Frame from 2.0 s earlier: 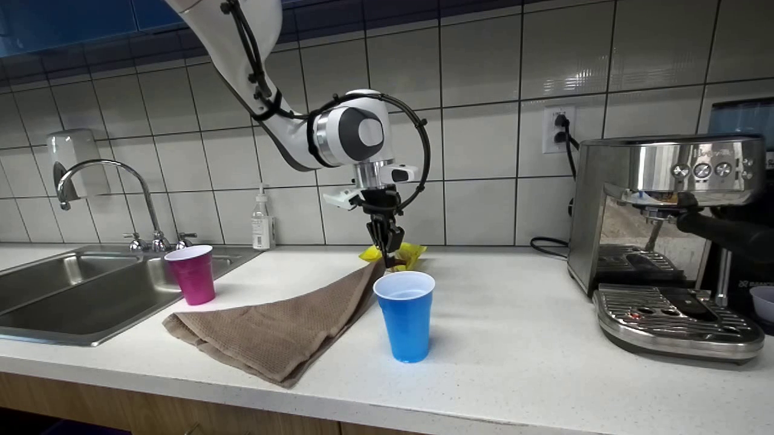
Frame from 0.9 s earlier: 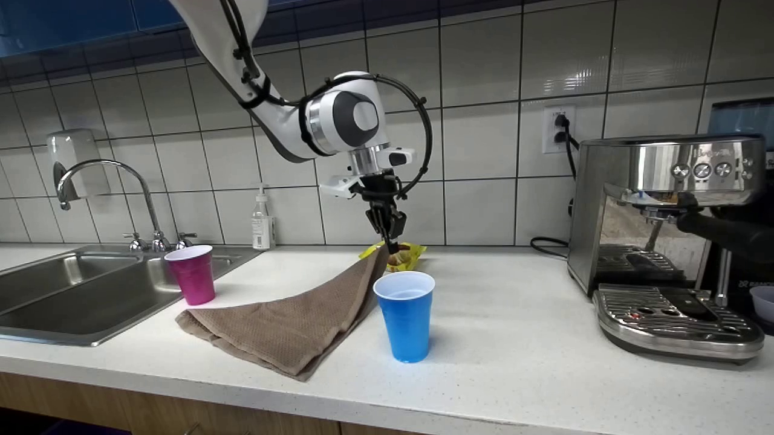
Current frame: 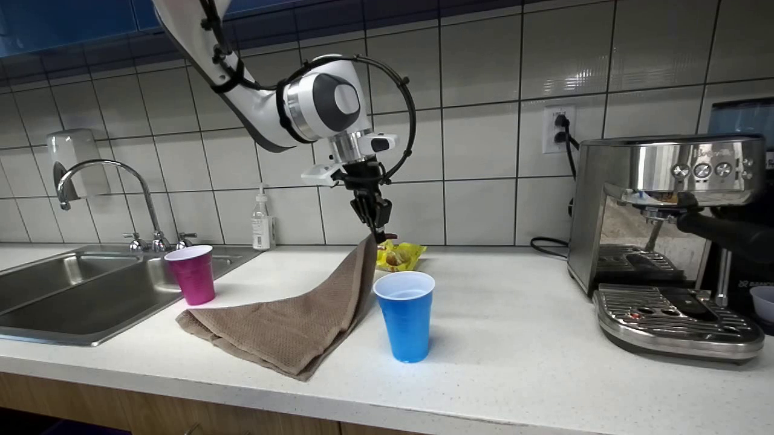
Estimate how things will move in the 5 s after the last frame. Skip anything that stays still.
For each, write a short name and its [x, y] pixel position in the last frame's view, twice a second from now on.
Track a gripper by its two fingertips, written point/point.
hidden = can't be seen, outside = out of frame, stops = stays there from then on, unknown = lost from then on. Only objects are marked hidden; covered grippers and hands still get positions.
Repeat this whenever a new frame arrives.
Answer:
brown towel: [288, 320] [286, 319] [284, 319] [283, 319] [282, 318] [280, 317] [276, 318] [271, 319] [268, 318] [264, 318] [259, 318]
gripper: [382, 243]/[381, 243] [374, 236]/[373, 236] [360, 232]/[359, 232] [343, 231]/[342, 231] [336, 225]/[335, 225] [336, 216]/[335, 216] [318, 215]/[317, 215] [294, 217]/[293, 216] [277, 220]/[276, 220] [261, 222]/[261, 222] [248, 226]/[248, 226]

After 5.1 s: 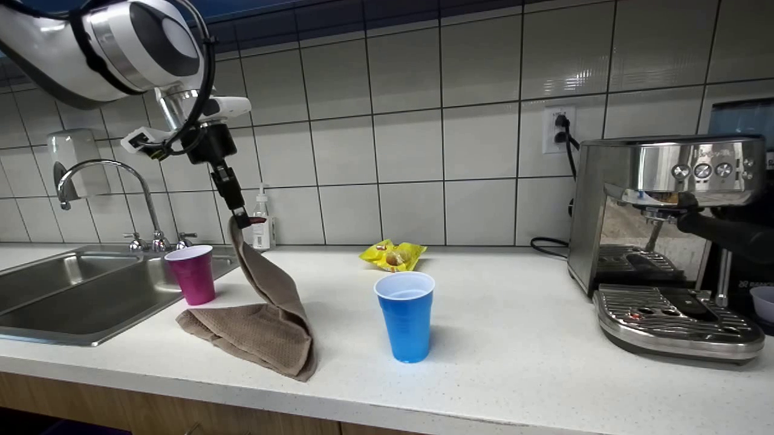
brown towel: [259, 318] [252, 317] [245, 317] [239, 318] [236, 321] [235, 325] [234, 326] [233, 328] [231, 329] stops
gripper: [247, 226]/[247, 226] [233, 230]/[233, 230] [218, 235]/[218, 235] [205, 249]/[205, 248] [196, 258]/[195, 258] [185, 268]/[185, 268] [179, 279]/[179, 278] [179, 288]/[179, 288] [183, 287]/[183, 287] [184, 293]/[184, 292] [186, 290]/[187, 286]

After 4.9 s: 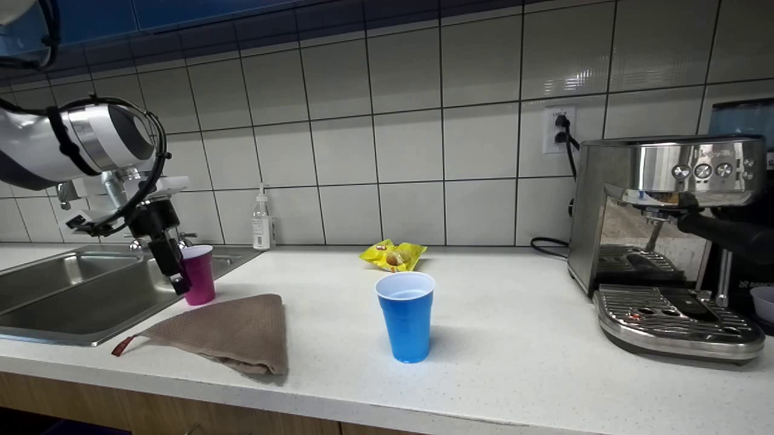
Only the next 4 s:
gripper: [186, 291]/[187, 288] [188, 288]/[190, 283] [190, 289]/[191, 285] [199, 282]/[197, 277] [208, 273]/[201, 269] [213, 264]/[198, 262] [226, 257]/[206, 255] [252, 256]/[228, 253] [276, 256]/[246, 251]

